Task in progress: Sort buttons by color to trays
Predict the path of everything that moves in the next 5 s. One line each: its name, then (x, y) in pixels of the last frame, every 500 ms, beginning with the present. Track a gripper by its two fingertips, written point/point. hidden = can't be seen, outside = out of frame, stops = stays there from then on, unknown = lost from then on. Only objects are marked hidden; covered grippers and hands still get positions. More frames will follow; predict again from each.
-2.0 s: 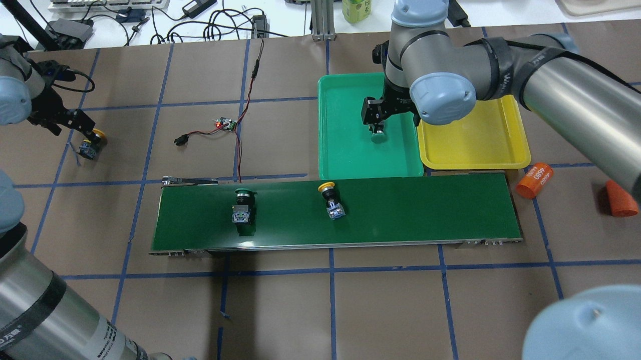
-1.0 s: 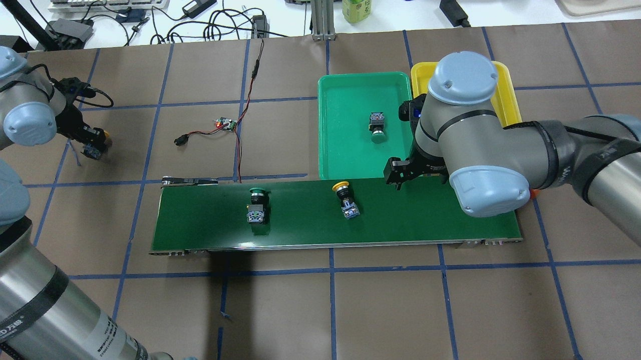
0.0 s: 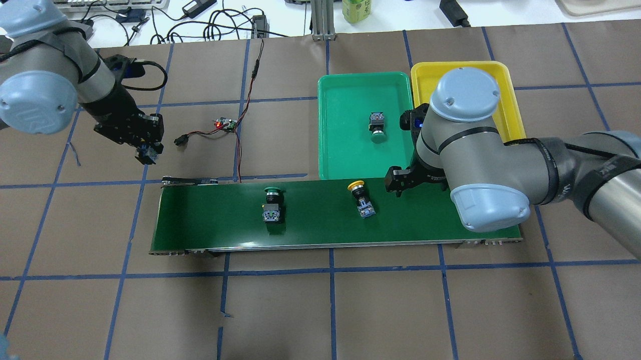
yellow push button: (147, 151) (178, 196) (200, 205) (215, 207) (224, 205) (231, 205) (239, 205) (247, 204) (255, 204) (263, 204) (272, 204)
yellow push button: (362, 199) (370, 199) (378, 198) (387, 198) (396, 198) (404, 198) (411, 197) (419, 165) (448, 118) (452, 110) (453, 109)
green push button: (271, 205) (280, 205) (288, 204) (296, 204) (305, 204) (313, 203) (321, 203) (330, 203) (338, 202) (345, 202) (354, 202)
robot's left gripper: (147, 152)/(160, 151) (177, 199)/(191, 197) (197, 209)/(219, 208) (178, 197)/(217, 195) (161, 173)/(204, 172) (141, 151)/(189, 152) (130, 139)/(179, 140) stops
robot's right gripper: (399, 192)/(440, 187) (397, 192)/(438, 188) (396, 194)/(437, 190) (396, 195)/(436, 190) (393, 198)/(433, 193) (389, 198)/(428, 194) (397, 195)/(418, 192) (408, 162)/(421, 159) (438, 114)/(451, 111) (439, 110)/(463, 105) (430, 117)/(467, 110)

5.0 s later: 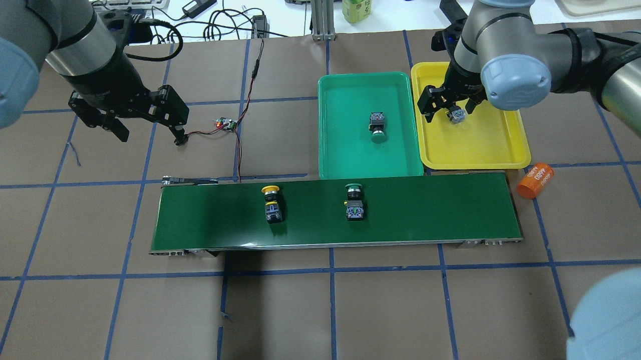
yellow push button: (272, 204) (280, 203) (288, 203) (295, 203) (302, 202) (310, 202) (317, 202) (324, 202) (332, 201) (340, 201) (346, 201)
green push button: (355, 202) (362, 201) (370, 201) (378, 201) (385, 200) (393, 200) (400, 200) (408, 200) (416, 199) (424, 199) (431, 199)
robot's right gripper: (428, 119)/(466, 112) (417, 162)/(456, 155) (414, 180)/(453, 173) (411, 184)/(450, 178) (412, 188)/(451, 183) (412, 192)/(452, 188) (412, 192)/(452, 188) (412, 194)/(451, 190) (411, 195)/(451, 191) (410, 202)/(449, 198) (416, 204)/(442, 201)

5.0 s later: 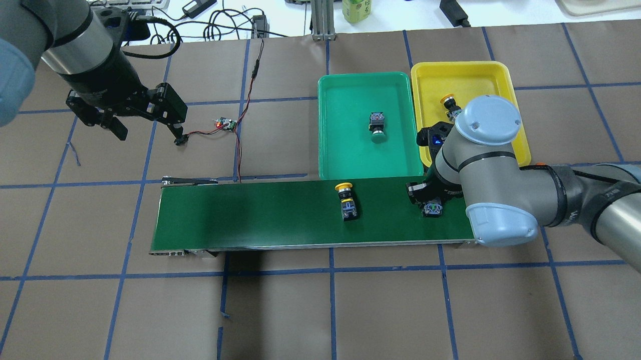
yellow push button: (347, 201) (354, 201) (361, 200) (368, 200) (376, 199) (383, 199) (392, 199) (399, 199) (407, 199) (415, 198) (420, 186)
green push button: (432, 199) (426, 167) (402, 128) (399, 130) (396, 132) stops
robot's right gripper: (417, 203)/(441, 200) (417, 169)/(434, 167) (392, 132)/(407, 130) (380, 126)/(411, 121) (391, 130)/(429, 123) (401, 164)/(442, 157) (404, 192)/(445, 186) (403, 196)/(444, 189) (401, 206)/(441, 200) (403, 210)/(434, 205) (413, 197)/(427, 194)

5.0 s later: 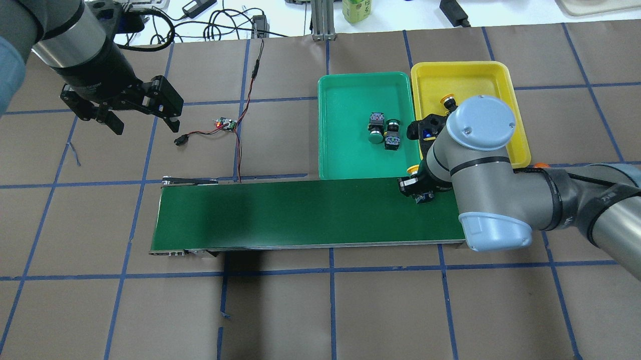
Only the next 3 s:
yellow push button: (421, 185) (445, 132) (440, 133) stops
robot's right gripper: (415, 192)/(428, 190) (440, 138)/(453, 137) (439, 122)/(456, 121) (435, 112)/(474, 109) (436, 90)/(484, 85) (437, 92)/(489, 88) (434, 136)/(487, 134)

